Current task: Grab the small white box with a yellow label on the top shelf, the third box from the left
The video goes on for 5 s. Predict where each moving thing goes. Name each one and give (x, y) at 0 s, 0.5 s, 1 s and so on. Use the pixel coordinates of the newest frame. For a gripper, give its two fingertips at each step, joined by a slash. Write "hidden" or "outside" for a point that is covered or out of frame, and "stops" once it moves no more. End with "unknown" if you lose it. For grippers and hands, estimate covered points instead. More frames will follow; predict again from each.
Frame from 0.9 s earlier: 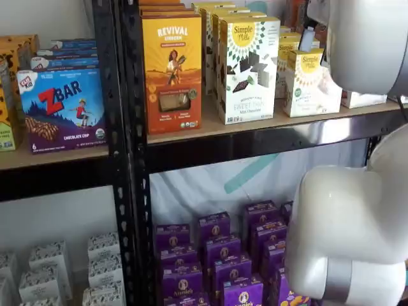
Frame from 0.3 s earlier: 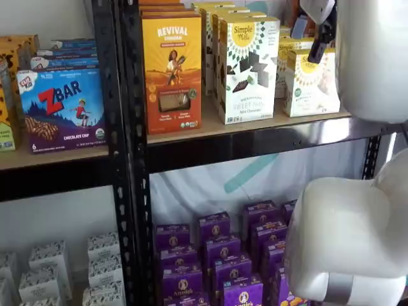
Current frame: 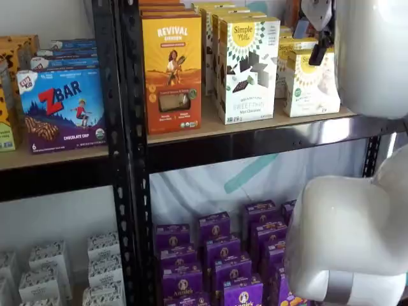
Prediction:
small white box with yellow label: (313, 83) (313, 83) (313, 83) (313, 83) (313, 83) (314, 83) (314, 83) (315, 82) (315, 80) (321, 85) (329, 94)
robot gripper: (298, 38)/(314, 64) (301, 46)/(318, 69) (301, 51)/(318, 73) (304, 55)/(323, 76) (304, 56)/(321, 76) (307, 62)/(318, 77) (309, 68)/(316, 77) (310, 67)/(316, 76) (310, 65)/(317, 75) (316, 69)/(323, 79) (325, 76)/(333, 87)

